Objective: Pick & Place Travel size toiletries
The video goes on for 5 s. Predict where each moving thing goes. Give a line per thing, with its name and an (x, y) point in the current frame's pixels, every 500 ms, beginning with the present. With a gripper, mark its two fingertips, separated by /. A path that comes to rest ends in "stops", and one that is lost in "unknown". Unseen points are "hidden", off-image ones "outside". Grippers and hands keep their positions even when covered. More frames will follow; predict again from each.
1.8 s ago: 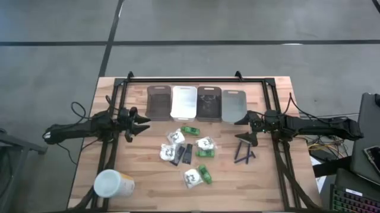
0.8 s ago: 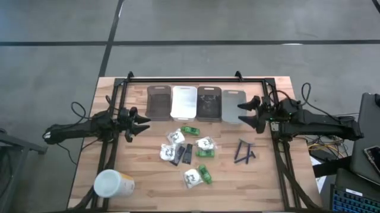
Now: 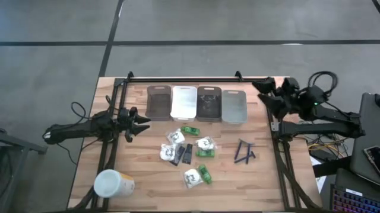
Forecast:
dark blue razor: (245, 158) (245, 158) (245, 158) (245, 158) hidden hidden hidden hidden hidden (240, 115) (238, 114)
robot's right gripper: (256, 93)/(250, 83) (236, 99)/(229, 92) (237, 133)/(244, 123) (243, 150)/(244, 136) (249, 162)/(249, 152) (243, 166)/(241, 158) (245, 165)/(244, 157) (244, 163)/(244, 162) (239, 155)/(239, 154) (238, 119)/(239, 119) (233, 104)/(234, 104)

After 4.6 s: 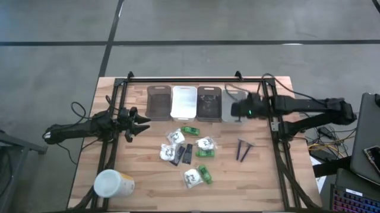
robot's left gripper: (151, 121)/(150, 126) (151, 121)/(150, 126) (151, 121)/(150, 126) (151, 121)/(150, 126) (151, 121)/(150, 126) (151, 121)/(150, 127) (151, 121)/(150, 126) (150, 120)/(150, 126) (147, 114)/(144, 116) (153, 122)/(153, 124) (156, 135)/(156, 141)
robot's right gripper: (238, 111)/(239, 112) (232, 105)/(233, 105) (230, 107)/(235, 107) (228, 112)/(235, 111) (238, 130)/(247, 128) (242, 145)/(254, 144) (249, 149)/(263, 150) (250, 150)/(263, 151) (249, 151)/(261, 151) stops

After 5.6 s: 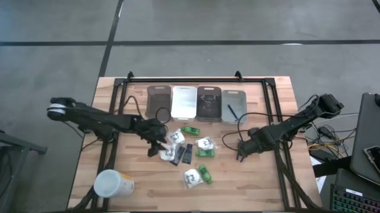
white plastic-wrapped packet: (168, 152) (168, 153) (166, 156) (164, 154) (170, 117) (163, 91) (162, 94) (161, 98) (161, 99) (160, 99) (149, 104)
translucent brown bin: (159, 104) (159, 104) (159, 104) (159, 104) (159, 104) (159, 104) (159, 104) (159, 104) (159, 104) (157, 104) (150, 104)
robot's left gripper: (169, 143)/(168, 149) (175, 146)/(174, 152) (173, 151)/(172, 152) (170, 149)/(170, 149) (168, 110)/(168, 110) (158, 87)/(158, 87) (158, 90)/(159, 90) (156, 94)/(159, 94) (155, 89)/(160, 91) (165, 123)/(166, 127) (166, 130)/(168, 134)

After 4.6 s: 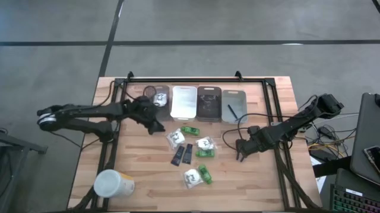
white plastic-wrapped packet: (160, 99) (147, 105) (145, 109) (144, 109) (146, 105) (154, 100) (156, 99) stops
translucent brown bin: (157, 104) (148, 105) (147, 106) (147, 106) (150, 103) (156, 99) stops
robot's left gripper: (165, 127)/(166, 130) (166, 127)/(168, 131) (139, 112)/(144, 115) (127, 115)/(129, 115) (129, 106)/(130, 107) (143, 93)/(145, 93) (136, 91)/(138, 92) (156, 123)/(158, 124) (166, 128)/(171, 134) (170, 131)/(172, 136) (169, 136)/(169, 136)

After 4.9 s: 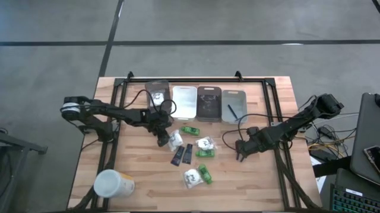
white plastic-wrapped packet: (175, 140) (162, 104) (160, 99) stops
white plastic-wrapped packet: (192, 178) (192, 178) (192, 178) (192, 178) (192, 178) (192, 178) (192, 178) (192, 178) (192, 178) (192, 179) (182, 152)
robot's left gripper: (171, 137)/(171, 137) (156, 103)/(156, 103) (154, 87)/(154, 88) (158, 94)/(159, 97) (158, 96)/(160, 106) (161, 113)/(160, 121) (162, 140)/(166, 146) (172, 174)/(178, 176) (179, 179)/(186, 180) (186, 177)/(190, 178) (187, 176)/(188, 176)
robot's right gripper: (244, 148)/(255, 147) (245, 148)/(255, 147) (245, 148)/(254, 147) (243, 149)/(252, 148) (240, 149)/(250, 148) (238, 148)/(250, 149) (238, 152)/(249, 149) (237, 150)/(247, 146) stops

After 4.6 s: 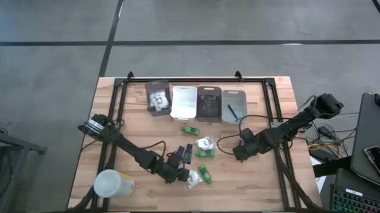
white plastic-wrapped packet: (192, 179) (179, 145) (166, 112) (159, 93) hidden (157, 96) (157, 96) (157, 96) hidden hidden hidden
robot's left gripper: (186, 177)/(189, 179) (184, 167)/(185, 167) (156, 100)/(156, 100) (154, 95)/(154, 95) (157, 99)/(157, 99) (163, 98)/(163, 99) (163, 89)/(162, 97) (156, 82)/(158, 92) (158, 88)/(164, 97) stops
robot's right gripper: (239, 149)/(247, 145) (241, 149)/(247, 144) (241, 149)/(248, 145) (240, 148)/(249, 145) (240, 148)/(249, 145) (239, 148)/(248, 146) (240, 148)/(247, 146) (232, 147)/(240, 145) (222, 150)/(229, 149) (214, 149)/(220, 150) (209, 146)/(215, 147)

